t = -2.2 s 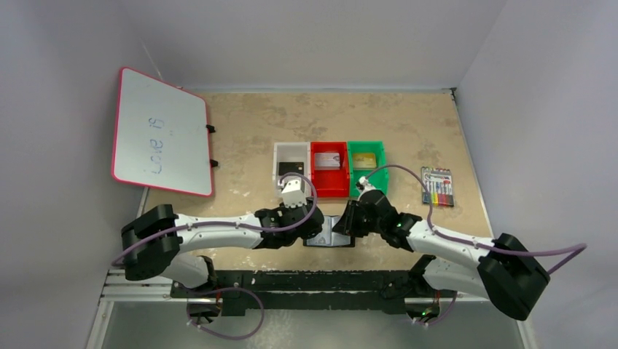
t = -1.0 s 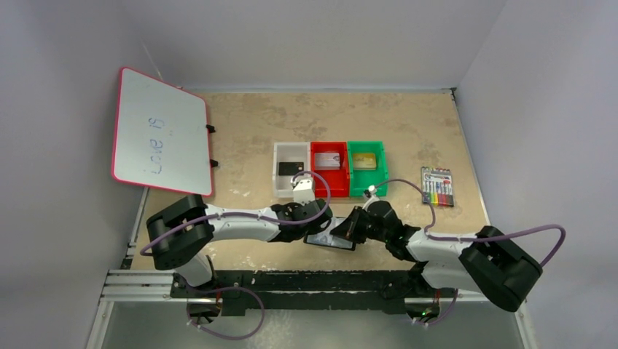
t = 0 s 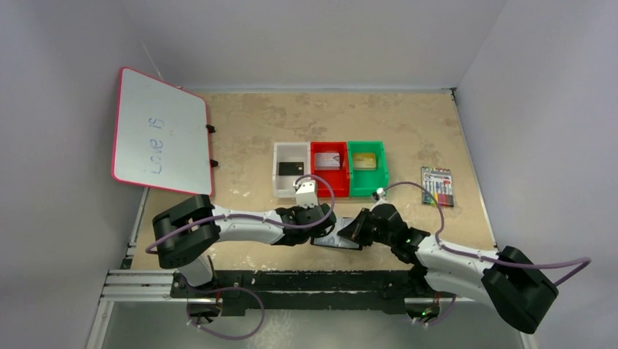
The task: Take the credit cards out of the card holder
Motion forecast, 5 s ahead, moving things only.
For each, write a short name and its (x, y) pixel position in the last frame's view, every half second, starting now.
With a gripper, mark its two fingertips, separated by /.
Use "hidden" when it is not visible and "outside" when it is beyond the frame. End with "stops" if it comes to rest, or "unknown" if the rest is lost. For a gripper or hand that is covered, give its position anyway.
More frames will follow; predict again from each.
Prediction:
robot's right gripper: (338, 233)/(338, 233) (336, 233)/(336, 233) (327, 232)/(327, 232) (326, 232)/(328, 232) (329, 230)/(329, 230) (335, 232)/(335, 232) (338, 228)/(338, 228) (336, 226)/(338, 227) (339, 221)/(339, 221) (343, 225)/(343, 226) (339, 228)/(341, 229)

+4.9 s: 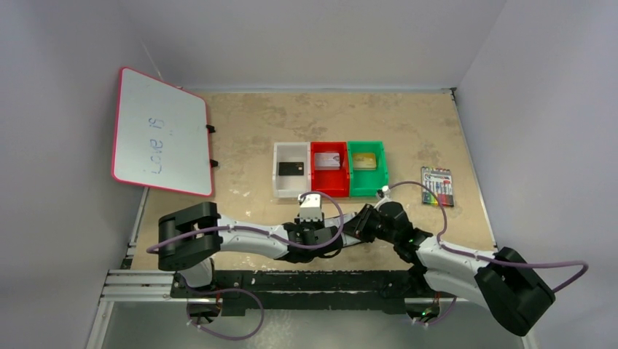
silver card with black stripe: hidden hidden hidden hidden hidden (346, 230) (346, 230) (346, 230) (345, 230) (346, 220) (347, 210)
robot's left gripper: (316, 232)/(321, 231) (315, 231)/(324, 230) (317, 235)/(324, 235) (320, 234)/(325, 234) (320, 231)/(322, 231) (314, 229)/(319, 229) (317, 221)/(326, 222) (332, 230)/(338, 230) stops
robot's right gripper: (339, 227)/(341, 229) (341, 229)/(341, 229) (342, 231)/(343, 231) (340, 230)/(342, 231) (342, 228)/(342, 228) (346, 229)/(346, 229) (346, 228)/(346, 228) (347, 229)/(347, 229) (345, 228)/(345, 228) (343, 228)/(343, 228) (351, 217)/(351, 217)

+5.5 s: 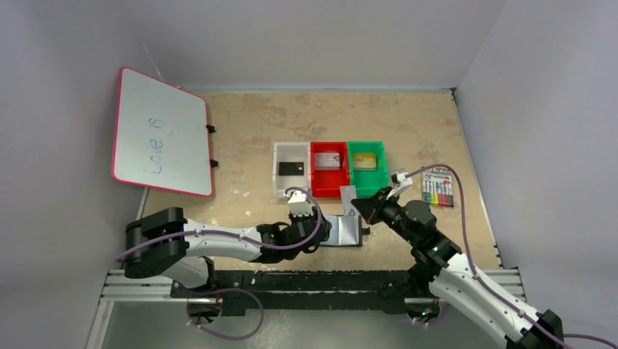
silver card with black stripe: (349, 200) (346, 174) (338, 158) hidden hidden hidden hidden hidden hidden hidden hidden
robot's left gripper: (321, 225)/(330, 224) (279, 215)/(299, 210) (261, 219)/(284, 212) (256, 221)/(279, 213) stops
robot's right gripper: (353, 200)/(353, 200) (354, 179)/(354, 179) (347, 150)/(347, 150) (336, 157)/(336, 157) (328, 159)/(328, 159) (327, 156)/(327, 156) (325, 152)/(325, 152) stops

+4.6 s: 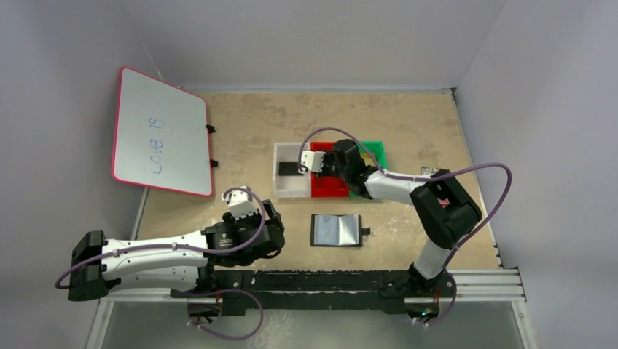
robot's right gripper: (324, 158)/(325, 151) (323, 157)/(324, 155) (322, 168)/(322, 167) (322, 168)/(323, 168) (321, 169)/(321, 168) (323, 170)/(324, 169) (326, 166)/(326, 165) (324, 164)/(326, 162) (330, 165)/(349, 152) (330, 214)/(345, 212) (318, 231)/(337, 227)

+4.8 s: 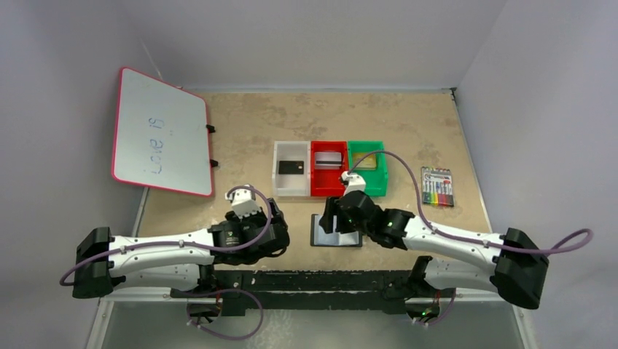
robot's left gripper: (257, 222)/(281, 213) (254, 221)/(278, 211) (256, 221)/(280, 212) (259, 221)/(283, 211) (286, 221)/(310, 214) (307, 222)/(329, 215) (318, 221)/(339, 215) (303, 217)/(326, 208) (296, 215)/(317, 209) (303, 219)/(317, 216) (311, 227)/(318, 226)
robot's right gripper: (319, 222)/(337, 219) (316, 235)/(337, 232) (316, 235)/(334, 232) (318, 232)/(329, 230) (325, 236)/(331, 236) (332, 227)/(341, 230) (348, 222)/(358, 227) (338, 215)/(346, 217) (326, 221)/(334, 223) (325, 226)/(331, 227) (329, 227)/(333, 228)

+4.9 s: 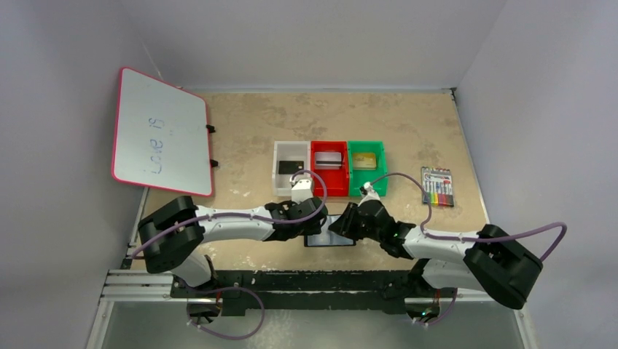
robot's left gripper: (310, 226)/(318, 225) (315, 226)/(318, 226) (317, 225)/(317, 225) (317, 226)/(321, 226) (314, 228)/(319, 228) (317, 227)/(322, 227) (319, 228)/(321, 228) (320, 226)/(321, 226) (319, 226)/(320, 226) (294, 226)/(303, 224) (288, 225)/(301, 223)

